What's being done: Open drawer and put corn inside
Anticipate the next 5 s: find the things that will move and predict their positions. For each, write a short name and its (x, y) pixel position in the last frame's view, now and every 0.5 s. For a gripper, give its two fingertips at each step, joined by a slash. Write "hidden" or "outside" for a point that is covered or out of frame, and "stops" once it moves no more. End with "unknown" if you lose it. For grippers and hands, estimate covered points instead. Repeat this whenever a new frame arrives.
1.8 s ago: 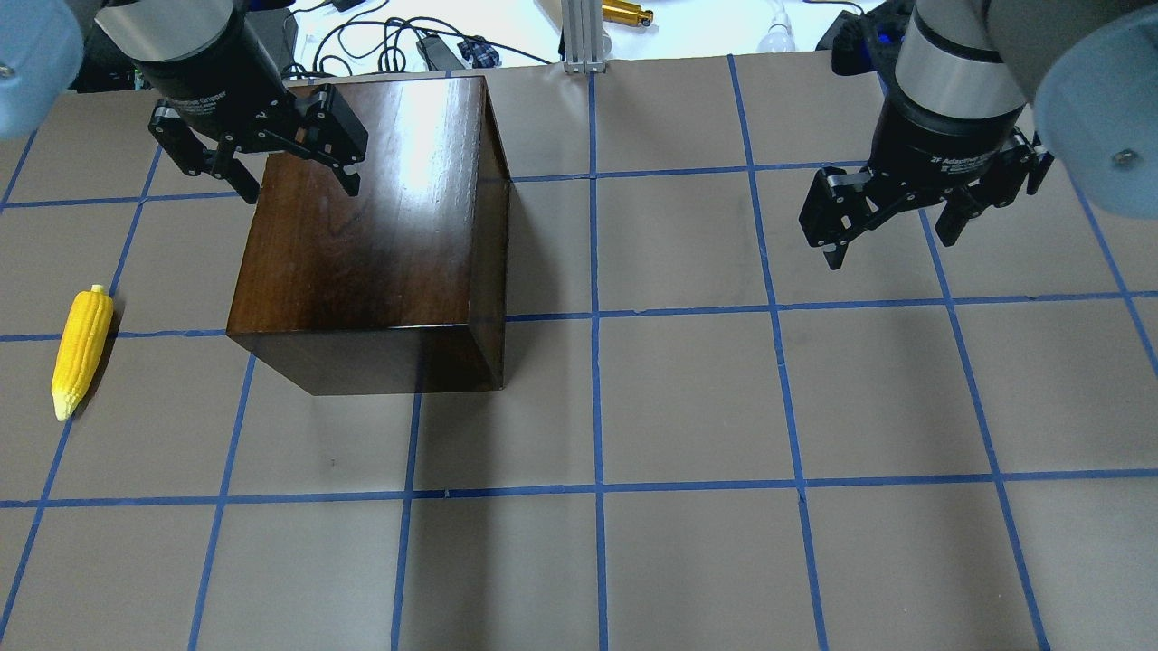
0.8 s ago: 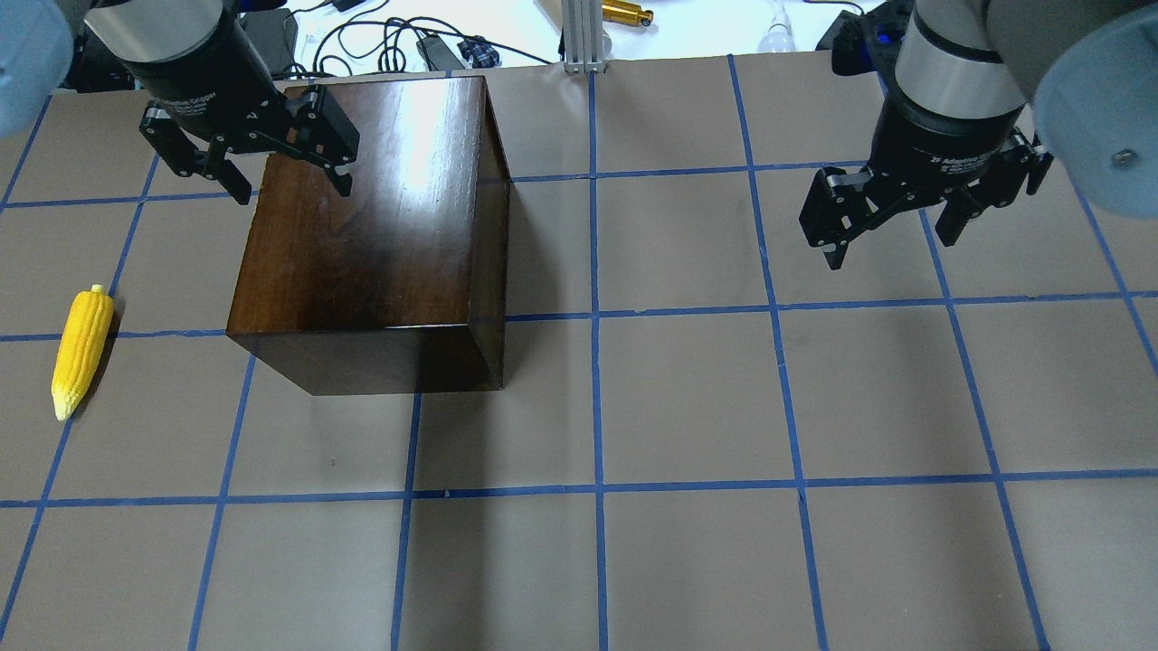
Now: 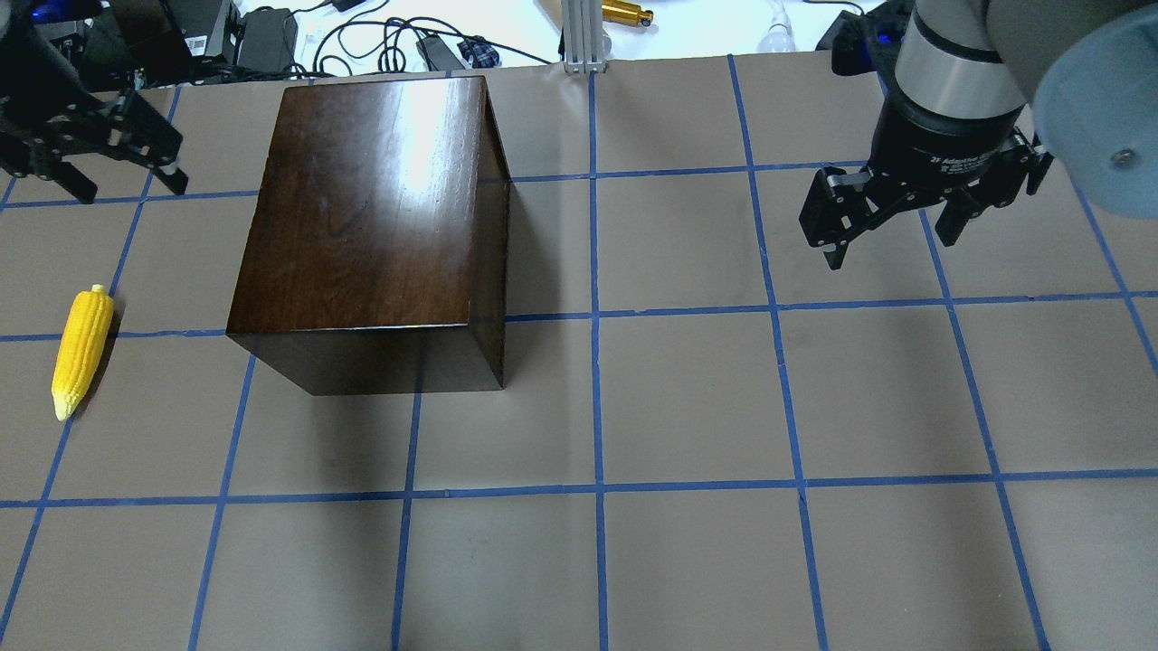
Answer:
robot's left gripper: (84, 199)/(168, 191) (22, 215)/(97, 212) (73, 235)/(137, 232) (118, 255)/(175, 253) (176, 240)/(222, 230) (206, 239)/(250, 225) (222, 241)/(265, 228) (229, 249)/(272, 236) (228, 251)/(270, 237) (215, 253)/(258, 240) (185, 261)/(229, 247)

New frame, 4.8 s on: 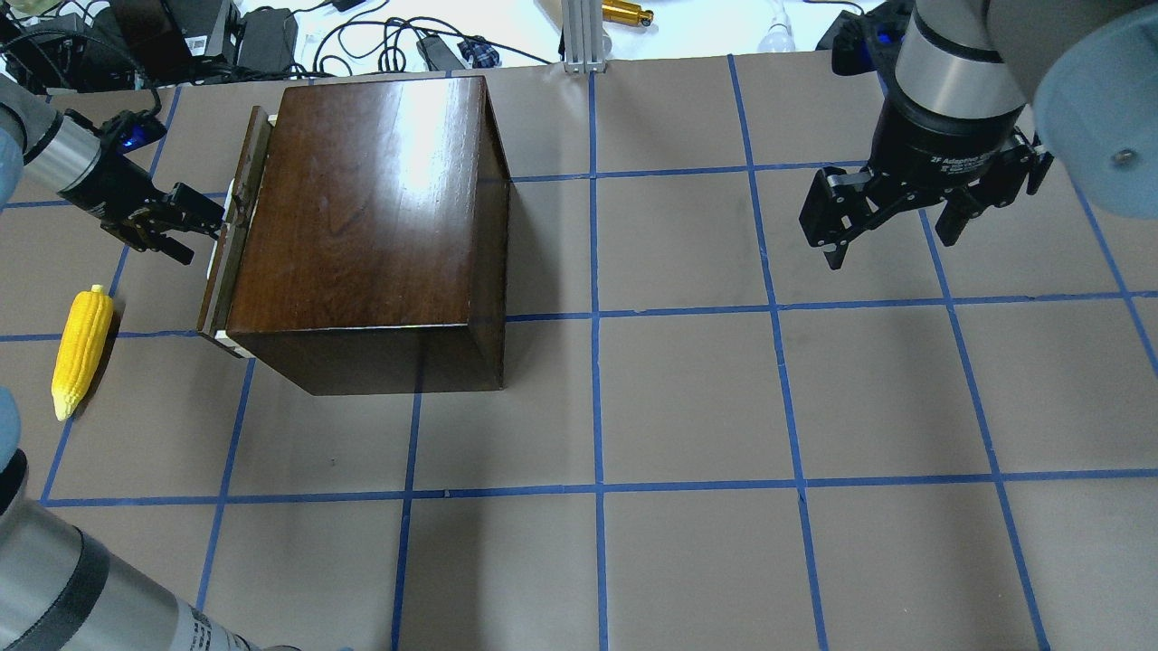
wooden drawer with pale interior: (311, 231) (288, 234) (265, 236) (250, 237) stops
robot's left gripper: (194, 259)/(238, 246) (167, 265)/(211, 251) (145, 271)/(189, 256) (129, 277)/(173, 262) (124, 278)/(169, 263) (116, 273)/(162, 257) (68, 260)/(121, 249) (21, 277)/(84, 272) (44, 302)/(104, 300) (61, 325)/(119, 326) (68, 331)/(125, 332)

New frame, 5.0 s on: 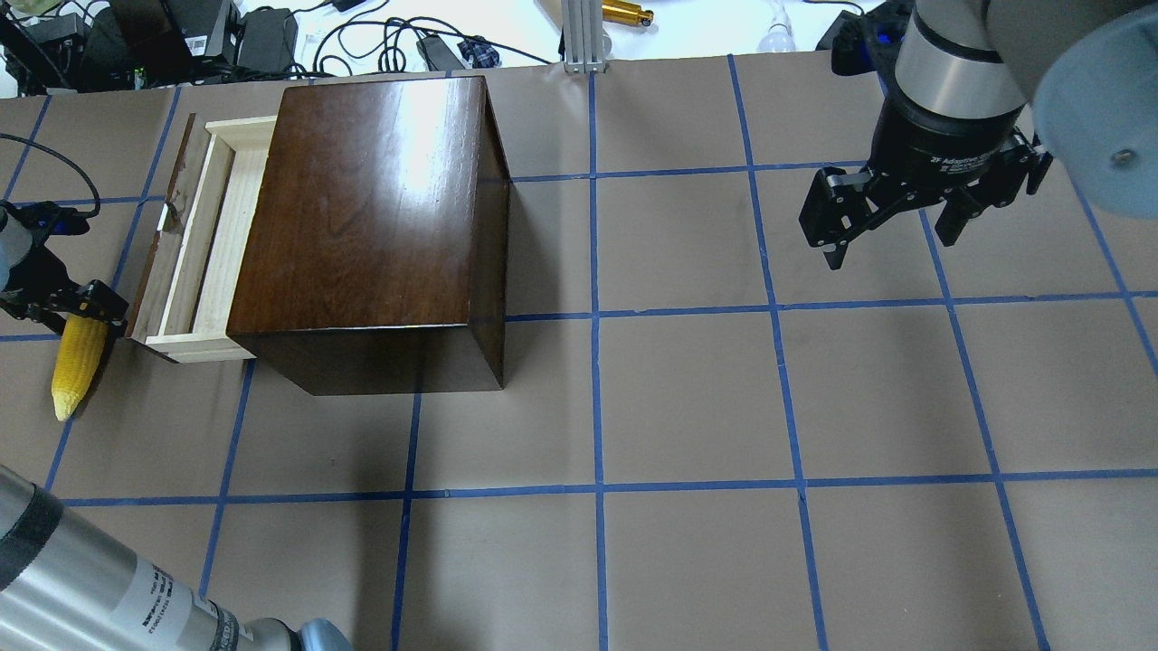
yellow corn cob: (81, 351) (82, 351) (82, 350) (68, 342) (50, 310) (32, 277) (34, 242) (122, 200) (164, 201) (222, 218) (230, 227)
robot's left gripper: (68, 331)/(125, 332) (71, 335)/(127, 336) (87, 340)/(121, 340) (101, 341)/(108, 341) (102, 340)/(104, 340) (82, 318)/(84, 318) (73, 238)/(75, 238) (163, 195)/(165, 195) (200, 203)/(209, 203) (169, 199)/(233, 200) (166, 181)/(239, 182)

